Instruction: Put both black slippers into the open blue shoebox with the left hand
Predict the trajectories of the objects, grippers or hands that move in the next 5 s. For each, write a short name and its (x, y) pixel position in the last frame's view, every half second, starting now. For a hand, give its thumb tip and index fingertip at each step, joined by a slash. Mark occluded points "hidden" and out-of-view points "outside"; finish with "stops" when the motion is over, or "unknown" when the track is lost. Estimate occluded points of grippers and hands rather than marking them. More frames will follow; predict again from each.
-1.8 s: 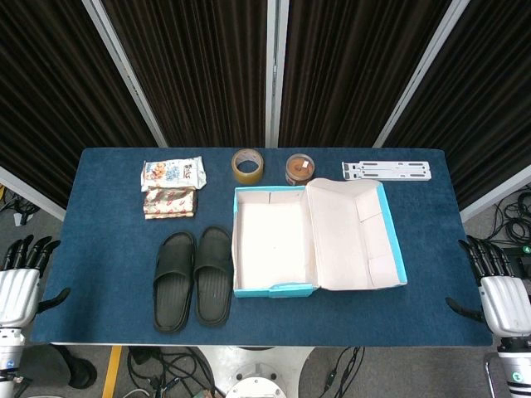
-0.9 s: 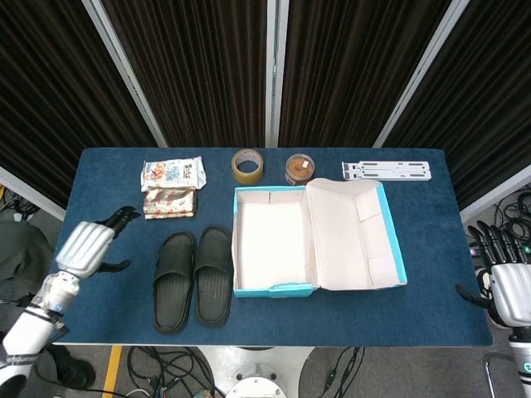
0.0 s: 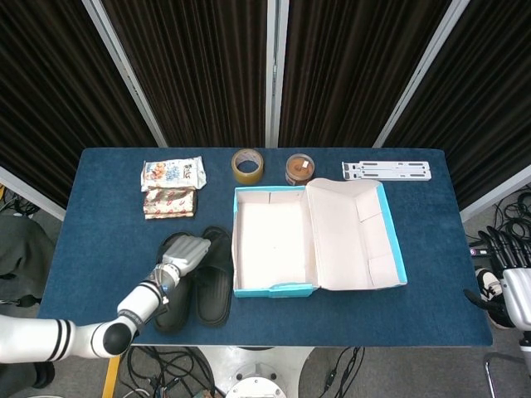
black slipper: (213, 276) (213, 276) (209, 270) (203, 245) (213, 212) (261, 220) (292, 227) (296, 236) stops
left robot hand: (204, 270)/(224, 236) (208, 268)/(224, 240) (204, 261)/(215, 232) (193, 239)/(201, 204) (199, 208)/(205, 166) (246, 215)/(253, 175) (276, 222)/(284, 183) (280, 230)/(288, 193) (281, 230)/(287, 194) (281, 230)/(286, 193) (281, 235)/(287, 195)
right robot hand: (465, 290)/(480, 232) (467, 293)/(483, 234) (469, 292)/(485, 233) (471, 291)/(489, 233) (475, 291)/(493, 232) (477, 290)/(494, 230) stops

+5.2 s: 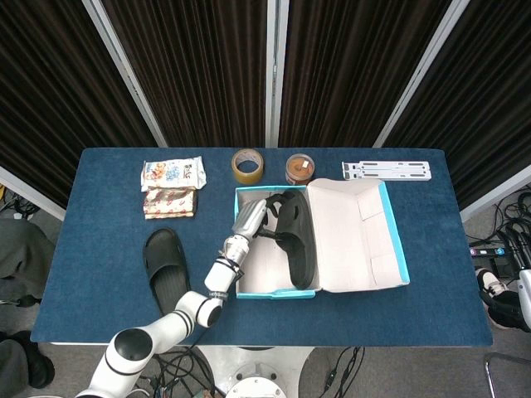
black slipper: (296, 238) (296, 237) (298, 237) (299, 237) (297, 236) (288, 226) (277, 220) (267, 218) stops
open blue shoebox: (319, 238) (318, 237) (318, 237) (318, 237) (317, 237) (307, 228) (296, 221) (292, 218) stops
left robot hand: (282, 238)/(287, 197) (281, 240)/(291, 188) (281, 258)/(308, 216) (295, 275)/(323, 252) (304, 280)/(325, 270) (292, 272)/(313, 264) (280, 264)/(301, 251) (269, 260)/(289, 243) (267, 261)/(289, 244) (270, 260)/(297, 235) (221, 246)/(241, 211)

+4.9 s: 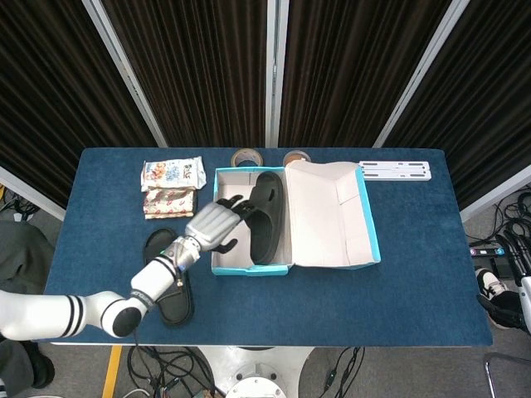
black slipper: (265, 217) (265, 217) (265, 217) (265, 217) (265, 217) (265, 217) (265, 217) (265, 218) (264, 220) (265, 229) (265, 232)
black slipper: (169, 276) (169, 276) (169, 276) (169, 276) (170, 266) (179, 227) (210, 199) (234, 204) (240, 216) (244, 228) (240, 232)
open blue shoebox: (292, 217) (292, 217) (292, 217) (292, 217) (292, 217) (292, 217) (292, 217) (292, 217) (291, 218) (291, 226) (289, 228)
left robot hand: (236, 241)/(255, 208) (164, 265)/(184, 224) (160, 268)/(178, 230) (161, 267)/(172, 233) (160, 258)/(165, 227) (165, 224)/(162, 186) (190, 198)/(187, 155) (213, 203)/(215, 160) (221, 215)/(224, 173) (227, 226)/(233, 186) (223, 230)/(227, 191)
right robot hand: (477, 295)/(496, 235) (471, 294)/(486, 234) (468, 293)/(483, 233) (469, 294)/(485, 234) (471, 294)/(488, 235) stops

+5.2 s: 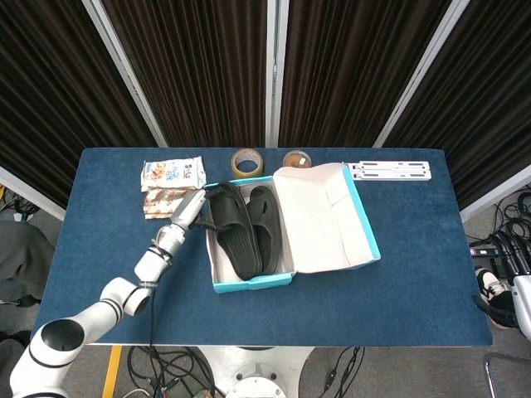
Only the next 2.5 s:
left robot hand: (219, 230)/(221, 191) (223, 236)/(221, 193) (221, 241)/(224, 195) (221, 248)/(235, 208) (207, 240)/(222, 200) (126, 236)/(128, 195)

